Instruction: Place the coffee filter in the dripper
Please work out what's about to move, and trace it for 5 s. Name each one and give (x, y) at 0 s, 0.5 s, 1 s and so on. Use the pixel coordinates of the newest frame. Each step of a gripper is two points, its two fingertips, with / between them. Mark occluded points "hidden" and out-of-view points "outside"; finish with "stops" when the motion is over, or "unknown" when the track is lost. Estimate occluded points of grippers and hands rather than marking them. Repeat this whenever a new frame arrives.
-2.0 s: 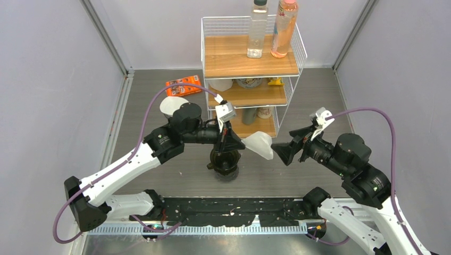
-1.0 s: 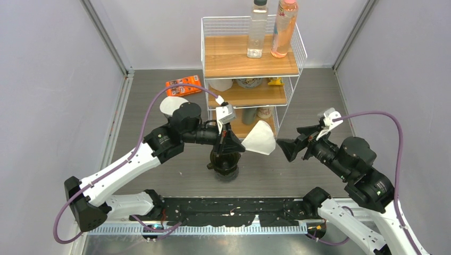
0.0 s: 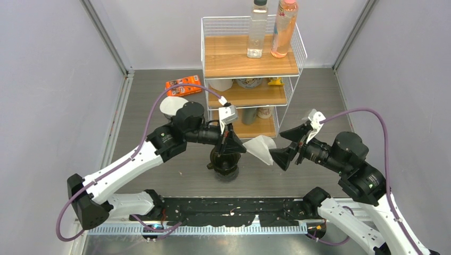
white paper coffee filter: (261, 149) (262, 147) (260, 143) (256, 138) (254, 137) (239, 144) (231, 150) (228, 155) (223, 152) stops
robot's left gripper: (246, 149)/(246, 150) (248, 149)/(248, 149) (233, 128)/(243, 147) (187, 113)/(210, 118) (187, 114)/(211, 119) (178, 124)/(201, 127) (173, 136)/(195, 137) (173, 136)/(195, 138) (173, 137)/(195, 139) (180, 139)/(200, 141) (203, 149)/(220, 150)
robot's right gripper: (265, 150)/(279, 133) (262, 146)/(263, 144) (261, 143)/(261, 143) (255, 139)/(255, 139) (254, 139)/(254, 139) (237, 149)/(238, 148) (231, 152)/(232, 152) (229, 155)/(230, 154) (224, 154)/(230, 152) stops

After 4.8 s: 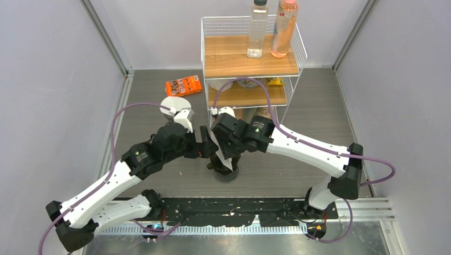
robot's left gripper: (199, 146)/(217, 147) (203, 153)/(218, 153) (199, 155)/(216, 155) (200, 155)/(217, 156) (200, 154)/(217, 155) (201, 153)/(218, 155) (207, 147)/(226, 150) (205, 152)/(225, 157) (204, 154)/(225, 160) (204, 154)/(225, 161) (206, 148)/(228, 156)
robot's right gripper: (224, 153)/(231, 150) (226, 155)/(233, 152) (230, 157)/(237, 154) (230, 155)/(237, 151) (228, 148)/(235, 144) (214, 154)/(220, 149) (236, 147)/(242, 142) (251, 141)/(258, 138) (253, 144)/(270, 139) (254, 146)/(275, 140) (256, 145)/(277, 139)

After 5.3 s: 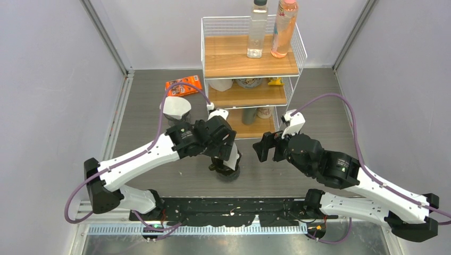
robot's left gripper: (204, 146)/(227, 153) (200, 143)/(223, 149) (200, 145)/(222, 151) (199, 144)/(221, 150) (188, 143)/(211, 148) (160, 150)/(183, 147) (161, 152)/(184, 149) stops
robot's right gripper: (254, 145)/(275, 138) (237, 149)/(252, 141) (227, 148)/(233, 145) (226, 153)/(229, 151) (223, 153)/(227, 152) (222, 158)/(226, 156) (221, 158)/(226, 155) (217, 160)/(234, 152) (222, 158)/(229, 154) stops

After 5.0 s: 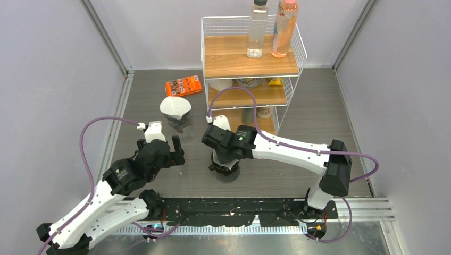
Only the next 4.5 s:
robot's left gripper: (160, 153)/(183, 151) (160, 153)/(183, 151) (159, 153)/(182, 150) (159, 153)/(182, 150) (159, 153)/(182, 150) (159, 153)/(182, 150) (160, 153)/(182, 151) (160, 153)/(182, 151) (150, 155)/(172, 148) (135, 161)/(153, 146)
robot's right gripper: (223, 157)/(228, 155) (223, 158)/(228, 156) (225, 160)/(230, 157) (218, 159)/(232, 153) (219, 158)/(230, 153) (221, 160)/(229, 156) (221, 156)/(230, 151) (221, 145)/(236, 138) (287, 125)/(311, 129) (322, 132)/(344, 145)

